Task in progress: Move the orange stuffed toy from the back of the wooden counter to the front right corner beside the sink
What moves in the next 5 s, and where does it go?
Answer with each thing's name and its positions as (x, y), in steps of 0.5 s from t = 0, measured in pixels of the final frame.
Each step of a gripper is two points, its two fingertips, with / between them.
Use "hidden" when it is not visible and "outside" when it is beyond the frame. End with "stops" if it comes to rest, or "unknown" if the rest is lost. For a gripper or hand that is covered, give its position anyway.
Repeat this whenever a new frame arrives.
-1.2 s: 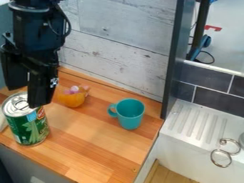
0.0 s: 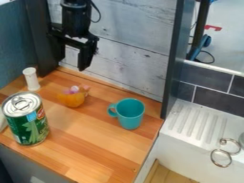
orange stuffed toy: (73, 97) (73, 97) (72, 94) (70, 88) (69, 81) (78, 87) (90, 114) (97, 153) (103, 163) (108, 164) (114, 166)
black robot gripper: (60, 60)/(82, 70) (61, 78)/(84, 85) (61, 89)/(83, 94) (61, 87)/(79, 92) (60, 86)/(75, 90) (69, 94)/(83, 100) (80, 120)/(94, 130) (85, 160)/(98, 172) (87, 160)/(99, 173) (79, 143)/(96, 157) (72, 126)/(93, 141)

